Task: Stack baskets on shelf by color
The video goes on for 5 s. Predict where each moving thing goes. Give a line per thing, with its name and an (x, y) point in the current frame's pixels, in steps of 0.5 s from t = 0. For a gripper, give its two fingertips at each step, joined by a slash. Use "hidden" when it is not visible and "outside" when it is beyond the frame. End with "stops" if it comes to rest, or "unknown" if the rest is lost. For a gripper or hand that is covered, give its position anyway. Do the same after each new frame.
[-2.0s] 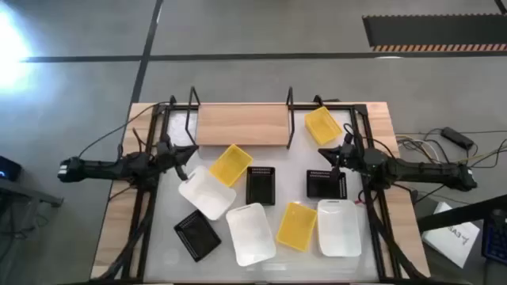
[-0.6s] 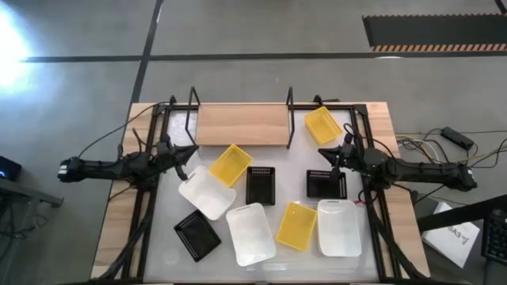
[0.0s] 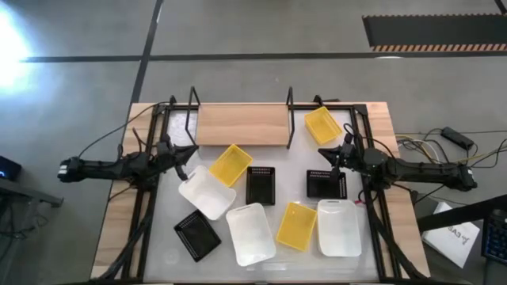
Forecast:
black perforated basket: (261, 186) (261, 186) (261, 186) (260, 186) (257, 185) (258, 185) (259, 185) (257, 180) (253, 168) (253, 145) (262, 121)
yellow plastic basket: (231, 165) (231, 165) (231, 165) (231, 165) (230, 164) (230, 164) (230, 164) (228, 164) (222, 164) stops
robot's right gripper: (316, 153)/(316, 153) (316, 147)/(316, 147) (314, 155)/(314, 155) (273, 185)/(273, 184) (274, 189)/(273, 181) (270, 200)/(269, 191) (269, 208)/(266, 197) (271, 208)/(267, 199) (267, 190)/(267, 190) (267, 160)/(267, 160) (273, 132)/(273, 131)

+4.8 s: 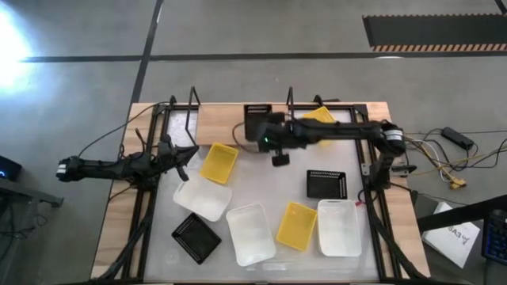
black perforated basket: (258, 123) (269, 118) (270, 118) stops
robot's right gripper: (270, 138)/(270, 138) (277, 131)/(277, 131) (279, 130)/(279, 130) (283, 131)/(283, 131) (275, 126)/(275, 119) (249, 164)/(248, 159) (246, 184)/(244, 179) (261, 242)/(260, 240) outside/(254, 280) outside/(247, 278) (255, 269)/(250, 258)

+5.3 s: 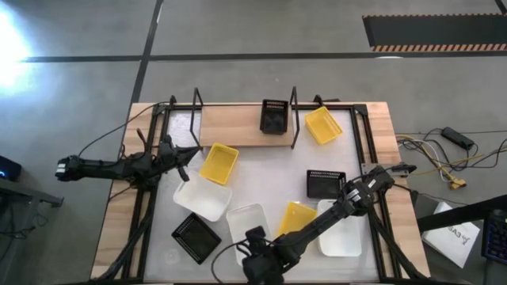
white plastic basket: (251, 234) (249, 231) (243, 193) (237, 153) (229, 116) (219, 114) stops
robot's right gripper: (257, 262)/(253, 252) (257, 255)/(257, 255) (259, 257)/(259, 257) (246, 191)/(246, 191) (227, 129)/(227, 129) (221, 132)/(220, 132) (216, 131)/(216, 131) (215, 134)/(215, 130) (220, 139)/(220, 133) (240, 180)/(240, 177) (268, 204)/(268, 203)

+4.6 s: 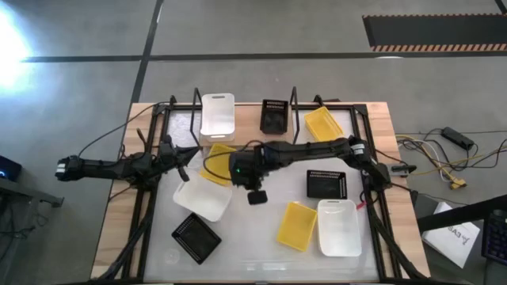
yellow plastic basket: (297, 226) (297, 226) (297, 226) (297, 226) (295, 226) (294, 226) (287, 221) (279, 216) (272, 211) (246, 133) (248, 105)
robot's right gripper: (245, 186)/(244, 185) (278, 214)/(278, 213) (282, 236)/(282, 233) (288, 241)/(289, 231) (289, 244)/(290, 235) (287, 246)/(288, 239) (291, 255)/(291, 247) (291, 250)/(291, 247) (272, 232)/(272, 232) (245, 155)/(245, 155) (242, 121)/(242, 121)

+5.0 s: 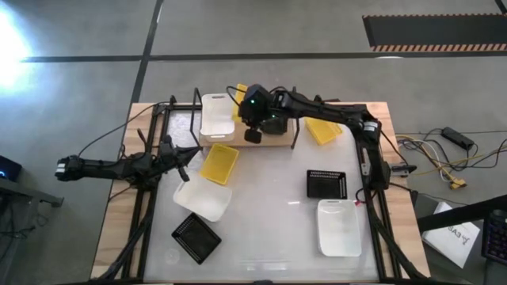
yellow plastic basket: (248, 105) (250, 108) (251, 111) (249, 112) (251, 113) stops
robot's right gripper: (242, 121)/(242, 121) (247, 124)/(247, 124) (251, 127)/(251, 127) (247, 129)/(247, 129) (250, 128)/(250, 128) (250, 131)/(250, 130) (253, 131)/(253, 125) (272, 126)/(272, 122) (278, 132)/(279, 127) (272, 134)/(273, 127) (277, 137)/(277, 132)

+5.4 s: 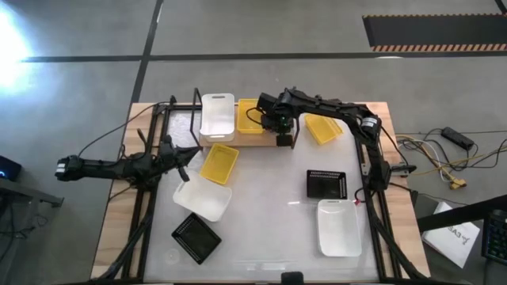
robot's right gripper: (280, 129)/(280, 128) (279, 130)/(279, 130) (279, 132)/(279, 130) (272, 123)/(272, 117) (261, 172)/(261, 168) (257, 200)/(256, 197) (258, 201)/(256, 197) (257, 201)/(256, 198) (258, 201)/(256, 197) (252, 201)/(251, 197) (242, 199)/(241, 195)

